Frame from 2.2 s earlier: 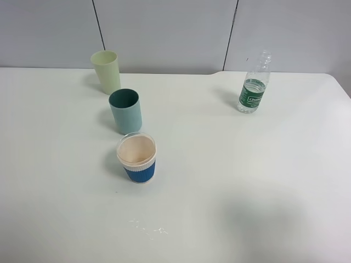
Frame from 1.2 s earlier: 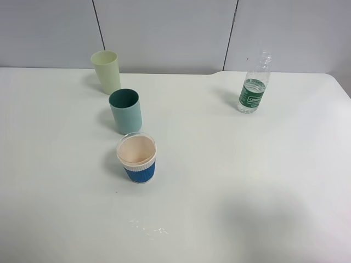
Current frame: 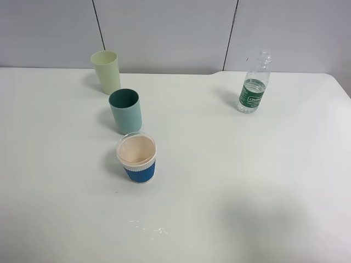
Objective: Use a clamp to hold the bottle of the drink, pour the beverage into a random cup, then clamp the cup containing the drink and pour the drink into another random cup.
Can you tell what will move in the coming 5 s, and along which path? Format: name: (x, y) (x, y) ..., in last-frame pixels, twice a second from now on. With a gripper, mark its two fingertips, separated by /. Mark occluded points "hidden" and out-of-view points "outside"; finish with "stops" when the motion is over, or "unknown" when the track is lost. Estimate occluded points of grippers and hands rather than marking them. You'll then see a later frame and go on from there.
black robot gripper: outside outside outside (337, 100)/(350, 93) (321, 108)/(349, 97) (298, 113)/(335, 101) (279, 114)/(318, 102) (259, 115)/(298, 103) (248, 110)/(283, 101) (245, 101)/(279, 92) (244, 99)/(273, 91)

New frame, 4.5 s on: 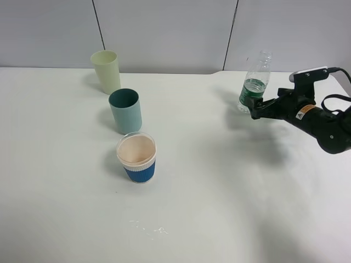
clear bottle with green label: (255, 84) (256, 84) (256, 83) (259, 80) (248, 56) (218, 55) (187, 55) (156, 56) (158, 63) stops
black robot gripper: (245, 101)/(279, 91) (244, 99)/(273, 91) (244, 98)/(267, 91) (245, 95)/(267, 88) (234, 74)/(258, 66) (208, 71)/(229, 61) (180, 71)/(200, 59) (152, 71)/(170, 57) (158, 78)/(170, 58) (161, 80)/(170, 57) (162, 80)/(168, 56)

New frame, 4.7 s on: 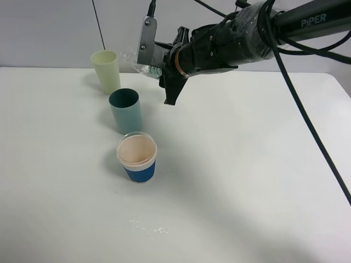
black robot gripper: (161, 80)/(169, 57) (162, 79)/(167, 56) (162, 79)/(164, 55) (163, 78)/(162, 54) (167, 76)/(161, 53) (169, 75)/(160, 53) stops

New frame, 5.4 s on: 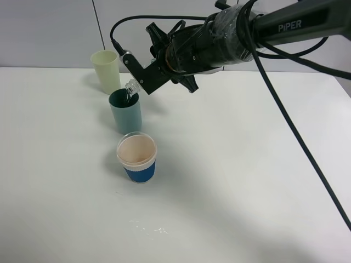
clear bottle with green label: (160, 67) (160, 67) (160, 67) (160, 66) (160, 63) (160, 63) (160, 63) (156, 59) (154, 58) stops
black robot gripper: (172, 72)/(157, 53) (172, 72)/(157, 53) (172, 72)/(157, 53) (172, 71)/(157, 52) (172, 68)/(157, 49) (174, 67)/(157, 49) (173, 66)/(155, 50) (169, 62)/(151, 46) (168, 61)/(149, 46) stops

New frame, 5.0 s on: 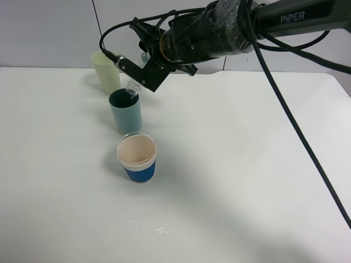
clear bottle with green label: (153, 60) (153, 60) (158, 56) (163, 53) (170, 41) (177, 26) (182, 28) (191, 52) (215, 72) (231, 85) (233, 93)
black robot gripper: (167, 60)/(147, 47) (167, 60)/(148, 47) (167, 61)/(161, 48) (166, 63)/(175, 48) (166, 53)/(185, 41) (167, 35)/(190, 32) (170, 35)/(193, 36) (180, 68)/(201, 62) (203, 90)/(224, 83) (217, 102)/(239, 96) (220, 109)/(241, 103)

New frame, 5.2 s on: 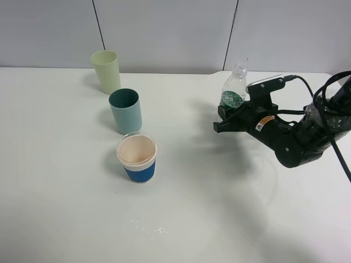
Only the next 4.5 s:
black robot gripper: (219, 111)/(241, 105) (216, 113)/(244, 105) (212, 102)/(248, 92) (225, 67)/(270, 54) (304, 33)/(324, 23) outside outside outside outside outside

